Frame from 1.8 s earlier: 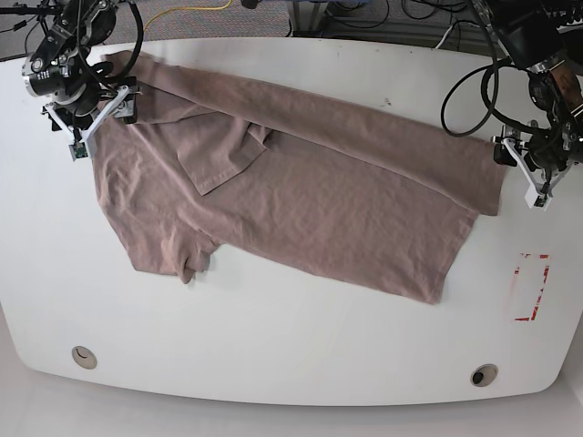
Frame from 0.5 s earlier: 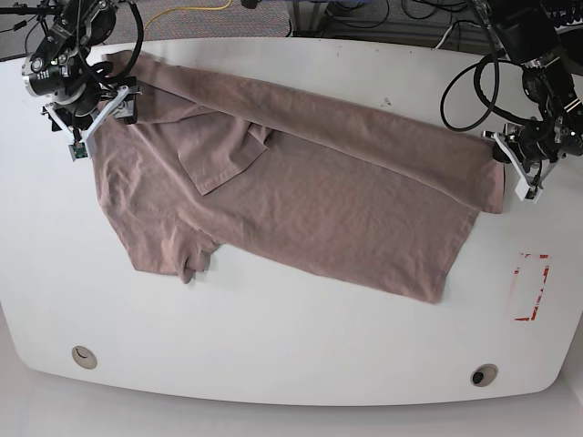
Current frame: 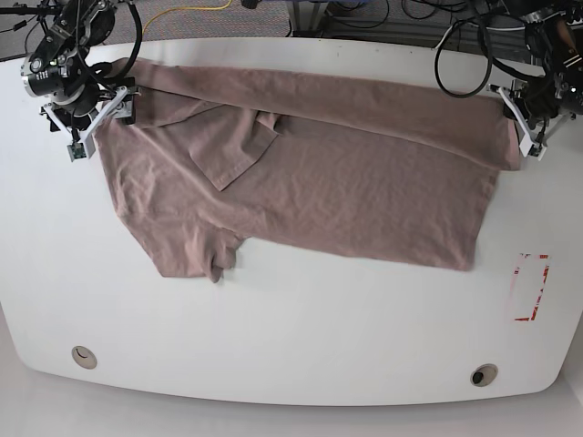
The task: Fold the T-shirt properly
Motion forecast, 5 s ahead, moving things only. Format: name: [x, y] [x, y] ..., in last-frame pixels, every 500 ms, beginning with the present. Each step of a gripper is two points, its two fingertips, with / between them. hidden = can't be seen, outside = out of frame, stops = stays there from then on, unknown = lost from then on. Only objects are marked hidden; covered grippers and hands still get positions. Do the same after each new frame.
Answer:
dusty pink T-shirt: [291, 164] [302, 156] [303, 153] [304, 151] [304, 151] [304, 151] [304, 151] [304, 152] [301, 151] [297, 147] [297, 144]
robot's left gripper: [509, 116]/[508, 116] [518, 88]/[517, 88] [527, 82]/[512, 77] [531, 88]/[515, 81] [541, 117]/[524, 110] [523, 132]/[506, 126] [517, 122]/[501, 115] stops
robot's right gripper: [128, 123]/[91, 128] [129, 123]/[92, 128] [142, 125]/[106, 131] [144, 111]/[107, 117] [144, 104]/[108, 109] [138, 97]/[112, 100] [141, 90]/[116, 93] [131, 93]/[125, 93] [127, 77]/[122, 78] [106, 73]/[101, 74] [105, 61]/[96, 63]

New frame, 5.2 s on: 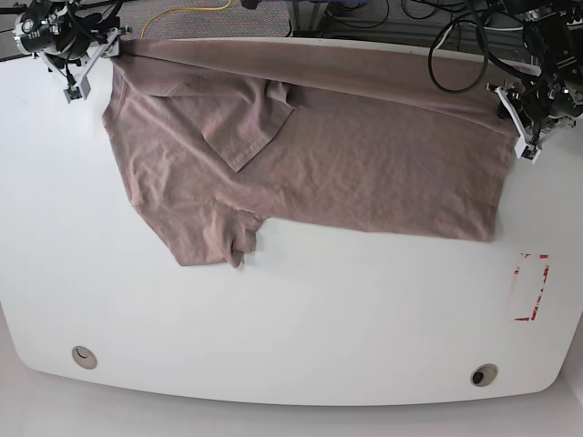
robot's left gripper: [517, 124]/[501, 118] [517, 124]/[502, 118] [519, 125]/[503, 119] [519, 125]/[503, 119] [519, 125]/[503, 119] [519, 125]/[503, 119] [519, 125]/[503, 119] [521, 125]/[505, 118] [528, 139]/[512, 133] [543, 170]/[526, 163] [530, 155]/[513, 146]
robot's right gripper: [115, 54]/[86, 59] [117, 67]/[74, 72] [149, 107]/[108, 117] [152, 99]/[111, 109] [164, 94]/[122, 105] [150, 88]/[141, 90] [135, 70]/[129, 71] [129, 60]/[123, 61] [137, 64]/[114, 69] [158, 76]/[135, 81] [154, 70]/[135, 75]

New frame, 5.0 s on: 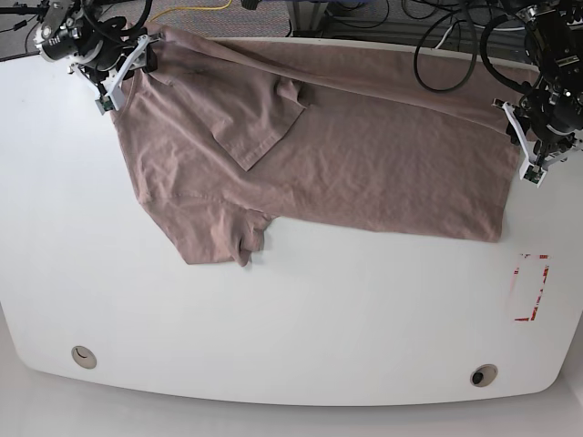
dusty pink T-shirt: [302, 140] [303, 141] [307, 151] [302, 150] [297, 150] stops
robot's left gripper: [530, 155]/[513, 146] [526, 142]/[509, 133] [525, 145]/[508, 136] [515, 149]/[498, 139] [517, 153]/[500, 144] [514, 130]/[497, 123] [519, 134]/[501, 127] [512, 138]/[495, 130] stops
robot's right gripper: [154, 70]/[135, 75] [153, 66]/[142, 69] [143, 98]/[132, 101] [127, 101]/[116, 104] [125, 114]/[101, 122] [134, 109]/[107, 118] [134, 114]/[108, 122] [167, 146]/[140, 156] [208, 157]/[182, 170] [222, 134]/[197, 149] [225, 123]/[201, 137]

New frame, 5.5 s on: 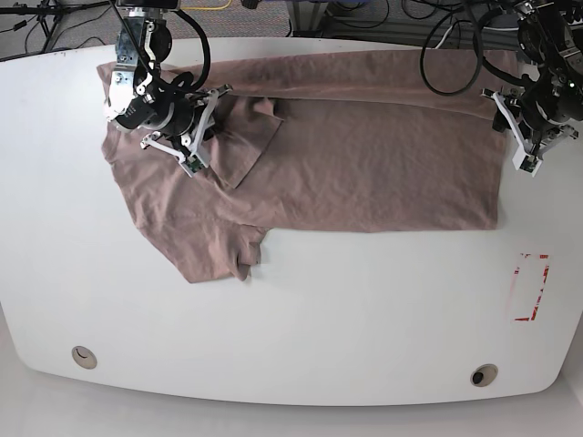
robot's left gripper: [513, 139]/[495, 131] [513, 138]/[495, 131] [513, 138]/[495, 131] [512, 138]/[495, 131] [512, 135]/[495, 127] [512, 135]/[494, 128] [512, 135]/[495, 128] [512, 135]/[495, 128] [516, 136]/[499, 128] [516, 136]/[499, 128] [497, 133]/[480, 124]
robot's right gripper: [220, 130]/[211, 135] [216, 135]/[212, 138] [223, 133]/[205, 144] [262, 120]/[241, 137] [284, 121]/[263, 139] [290, 116]/[271, 135] [277, 123]/[274, 125] [278, 135]/[276, 138] [279, 162]/[276, 165] [283, 162]/[274, 171] [268, 172]/[243, 192]

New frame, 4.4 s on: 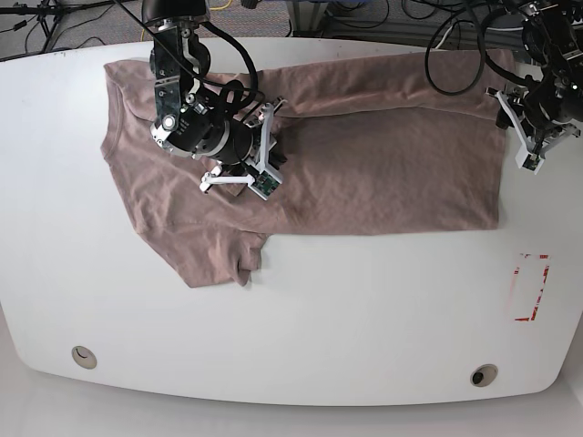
robot's left gripper: [516, 136]/[499, 128] [502, 136]/[485, 127] [478, 120]/[462, 110] [479, 120]/[463, 110] [480, 124]/[464, 114] [481, 125]/[465, 115] [481, 125]/[465, 115] [482, 125]/[466, 115] [485, 126]/[469, 115] [466, 115]/[450, 103] [466, 96]/[451, 84]
robot's right gripper: [280, 164]/[276, 168] [282, 173]/[262, 192] [184, 155]/[152, 167] [174, 121]/[142, 133] [179, 116]/[148, 127] [169, 118]/[164, 120] [165, 127]/[161, 129] [153, 147]/[149, 149] [152, 154]/[133, 161] [140, 147]/[102, 161] [100, 117]/[63, 120]

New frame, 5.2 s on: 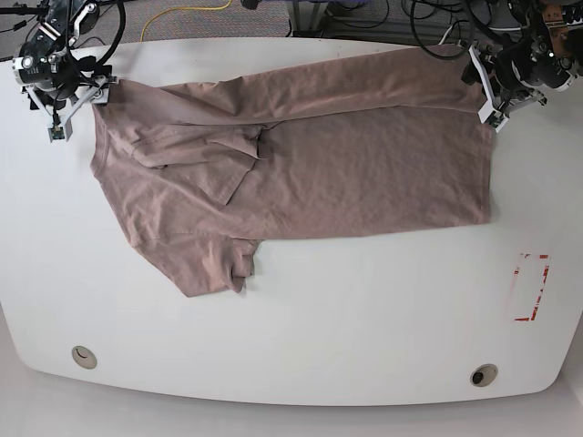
dusty pink T-shirt: [290, 157] [289, 157] [284, 155] [278, 151] [277, 150] [273, 147] [271, 145] [269, 143] stops
robot's left gripper: [480, 95]/[464, 85] [488, 102]/[472, 91] [484, 108]/[468, 98] [492, 109]/[476, 99] [501, 125]/[486, 115] [506, 131]/[491, 121] [507, 138]/[491, 127] [507, 148]/[491, 137] [510, 160]/[493, 149] [515, 193]/[498, 183] [513, 223]/[495, 215]
robot's right gripper: [102, 104]/[66, 105] [117, 103]/[85, 102] [104, 103]/[100, 103] [98, 96]/[94, 96] [99, 94]/[94, 94] [99, 88]/[94, 89] [99, 78]/[94, 78] [100, 70]/[95, 71] [101, 63]/[94, 63] [110, 86]/[65, 91] [102, 149]/[57, 151]

